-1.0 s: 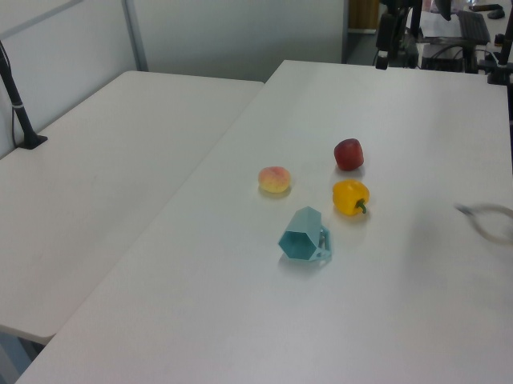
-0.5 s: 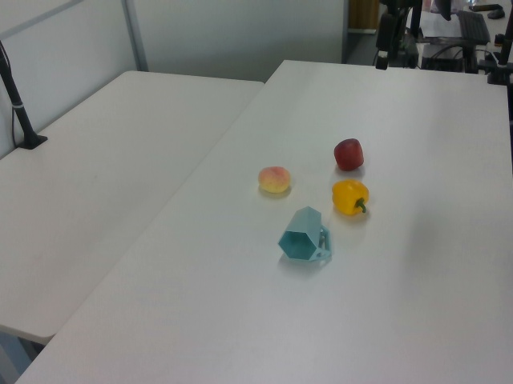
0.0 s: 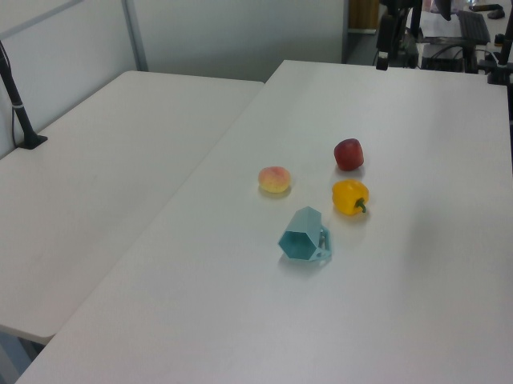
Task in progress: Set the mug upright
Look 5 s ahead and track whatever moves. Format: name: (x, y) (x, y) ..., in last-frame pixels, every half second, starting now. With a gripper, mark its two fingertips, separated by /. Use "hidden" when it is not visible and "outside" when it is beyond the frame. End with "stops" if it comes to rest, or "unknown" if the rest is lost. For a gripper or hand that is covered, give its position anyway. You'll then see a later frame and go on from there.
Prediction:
teal hexagonal mug: (305, 235) (305, 235) (305, 235) (305, 235) (305, 235) (305, 235) (306, 232) (307, 222) (311, 202) (311, 177) (314, 154)
gripper: (390, 59)/(381, 70) (378, 77)/(375, 96) (353, 122)/(341, 152) (320, 182)/(300, 215) (305, 210)/(285, 245) (309, 212)/(291, 247) (312, 204)/(298, 233) (311, 201)/(305, 212) (318, 183)/(316, 186) (317, 165)/(316, 167) (315, 145)/(314, 146)

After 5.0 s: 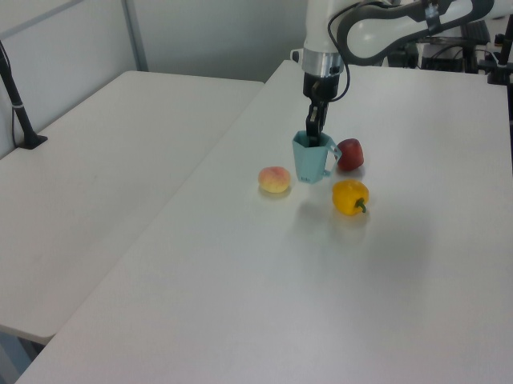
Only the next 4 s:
teal hexagonal mug: (313, 156) (328, 130) (355, 108) (367, 121) stops
gripper: (314, 147)/(314, 148) (328, 121)/(327, 123) (357, 100)/(357, 101) (365, 112)/(365, 113) (365, 111)/(366, 119) (358, 60)/(351, 72) (396, 28)/(379, 36) (399, 37)/(385, 46) unknown

